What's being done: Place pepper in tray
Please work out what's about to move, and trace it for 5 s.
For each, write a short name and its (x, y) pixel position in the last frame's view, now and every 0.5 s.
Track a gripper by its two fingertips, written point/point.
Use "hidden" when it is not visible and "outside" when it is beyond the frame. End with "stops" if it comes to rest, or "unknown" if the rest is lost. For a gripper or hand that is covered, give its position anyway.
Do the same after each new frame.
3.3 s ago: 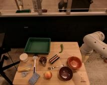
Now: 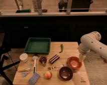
robot's right gripper: (80, 61)/(77, 49) (77, 60)/(75, 48) (75, 59)/(74, 47) (73, 58)/(73, 47) (72, 58)/(72, 47) (70, 57)/(71, 47) (68, 57)/(69, 47) (67, 56)/(68, 47) (66, 56)/(67, 47) (65, 56)/(67, 47) (65, 56)/(66, 48)

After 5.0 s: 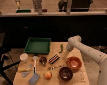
robot's right gripper: (65, 56)/(66, 48) (64, 57)/(66, 49) (64, 58)/(65, 49) (64, 56)/(64, 48) (64, 55)/(63, 47) (65, 55)/(63, 47) (66, 55)/(62, 47) (65, 55)/(60, 47) (64, 55)/(60, 47) stops

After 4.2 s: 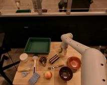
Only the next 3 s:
robot's right gripper: (64, 55)/(60, 48) (64, 55)/(60, 48) (65, 55)/(60, 48) (64, 54)/(60, 46) (62, 52)/(62, 44) (61, 51)/(64, 44) (60, 51)/(65, 45)

